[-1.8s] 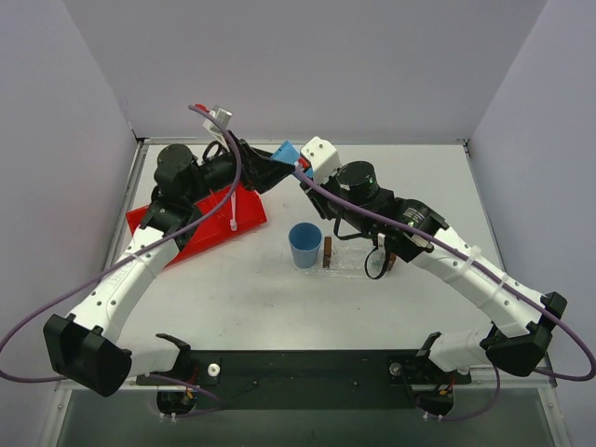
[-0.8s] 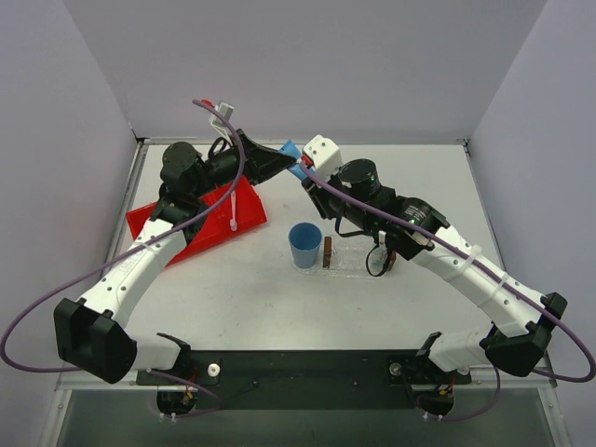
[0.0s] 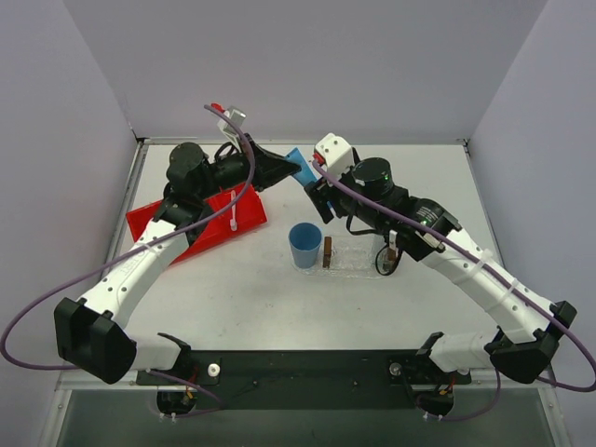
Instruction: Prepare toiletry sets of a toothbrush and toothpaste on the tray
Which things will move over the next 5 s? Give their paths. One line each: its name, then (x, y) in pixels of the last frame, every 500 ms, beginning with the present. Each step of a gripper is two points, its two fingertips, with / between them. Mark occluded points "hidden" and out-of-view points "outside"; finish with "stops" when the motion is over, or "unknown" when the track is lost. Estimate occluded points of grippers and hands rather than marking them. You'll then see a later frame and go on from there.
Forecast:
blue toothpaste tube: (309, 177) (330, 200) (350, 222) (350, 225) (351, 229) (352, 232) (354, 237) (355, 242) (352, 243) (352, 246) (351, 249)
robot's left gripper: (299, 164)/(299, 164) (327, 183)/(327, 183) (350, 210)/(350, 210) (349, 213)/(349, 213) (351, 220)/(351, 220) (352, 223)/(352, 223) (356, 222)/(356, 222) (357, 231)/(357, 231) (353, 234)/(353, 234) stops
robot's right gripper: (313, 196)/(335, 176) (366, 187)/(393, 169) (405, 188)/(436, 177) (415, 206)/(444, 197) (414, 208)/(441, 199) (407, 218)/(432, 209) (398, 219)/(420, 208) (370, 231)/(384, 212) (357, 247)/(366, 225) (350, 251)/(356, 235) (352, 248)/(357, 235)

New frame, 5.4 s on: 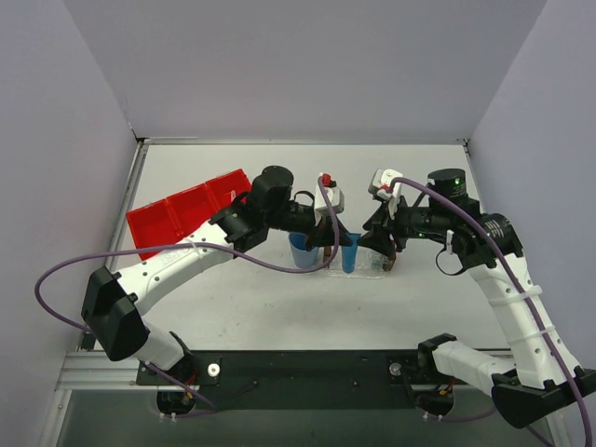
blue toothpaste tube: (349, 252) (350, 258) (350, 258) (350, 258) (349, 257) (353, 253) (358, 236) (361, 229) (362, 229) stops
robot's left gripper: (353, 241)/(353, 241) (355, 247)/(355, 247) (355, 246)/(355, 246) (355, 246)/(355, 246) (354, 245)/(354, 245) (354, 235)/(355, 250) (323, 202)/(328, 216) (279, 179)/(287, 189) (267, 180)/(276, 188) (259, 179)/(269, 187) (256, 177)/(266, 185)
robot's right gripper: (357, 241)/(362, 227) (353, 241)/(357, 231) (352, 241)/(355, 233) (351, 243)/(353, 236) (351, 242)/(352, 239) (355, 238)/(356, 235) (360, 220)/(361, 218) (364, 218)/(365, 216) stops

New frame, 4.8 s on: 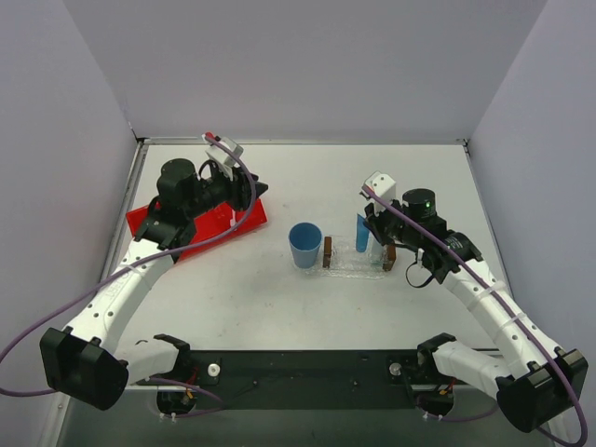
robot's right gripper: (364, 222)/(366, 221) (363, 223)/(365, 221) (362, 224)/(364, 223) (362, 227)/(364, 225) (361, 228)/(363, 227) (361, 229)/(363, 227) (360, 231)/(362, 229) stops

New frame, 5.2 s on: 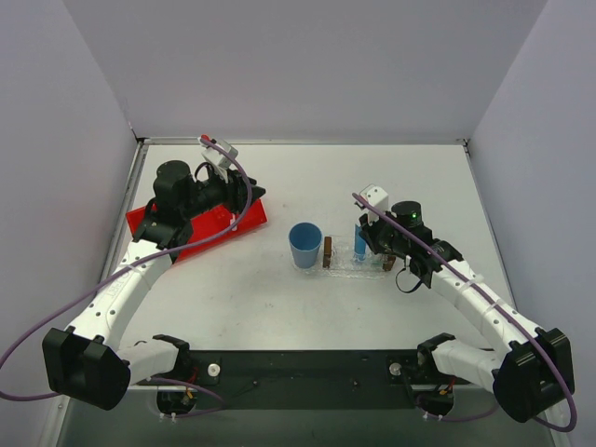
robot's left gripper: (256, 181)/(265, 189) (256, 181)/(265, 189) (256, 182)/(265, 189) (256, 182)/(265, 189) (256, 183)/(265, 191) (255, 184)/(264, 192) (251, 184)/(261, 192) (236, 187)/(252, 196) (233, 191)/(250, 197) (229, 196)/(245, 202) (228, 204)/(243, 209)
robot's right gripper: (360, 233)/(362, 231) (360, 232)/(362, 231) (361, 232)/(363, 230) (360, 233)/(364, 230) (359, 235)/(367, 230) (360, 229)/(368, 223) (367, 212)/(377, 205) (372, 206)/(389, 195) (374, 206)/(392, 195) (373, 210)/(390, 200) (372, 213)/(390, 203)

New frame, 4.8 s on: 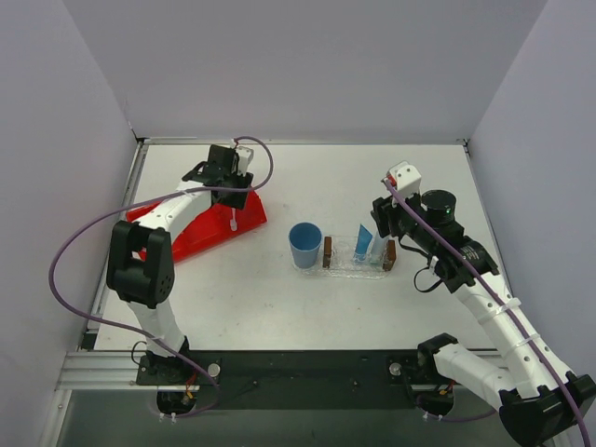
robot's left gripper: (228, 200)/(243, 204) (231, 206)/(246, 211) (230, 208)/(245, 212) (229, 214)/(244, 218) (230, 216)/(245, 219) (233, 218)/(247, 221) (234, 219)/(248, 222) (235, 219)/(246, 222) (238, 219)/(243, 220) (237, 218)/(241, 219) (231, 208)/(235, 209)

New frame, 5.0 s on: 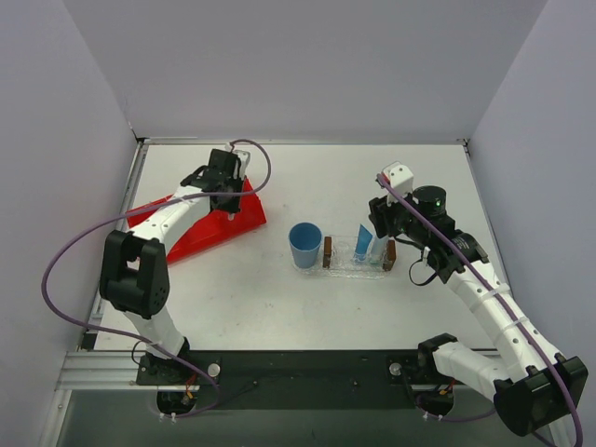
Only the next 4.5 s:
pink toothbrush: (232, 200) (227, 193) (253, 197) (265, 223) (275, 243) (276, 254) (274, 255) (275, 249) (294, 225) (313, 201)
robot's left gripper: (231, 207)/(235, 208) (222, 200)/(226, 201) (240, 208)/(243, 210) (256, 225)/(258, 229) (265, 244)/(266, 249) (266, 255)/(267, 259) (266, 252)/(267, 257) (267, 243)/(269, 255) (252, 198)/(264, 219) (261, 179)/(273, 196)
robot's right gripper: (371, 216)/(387, 206) (363, 222)/(378, 212) (346, 223)/(367, 196) (324, 246)/(333, 209) (315, 249)/(318, 213) (310, 245)/(310, 223) (312, 248)/(312, 240) (311, 248)/(311, 243) (315, 241)/(315, 235) (333, 215)/(336, 211)

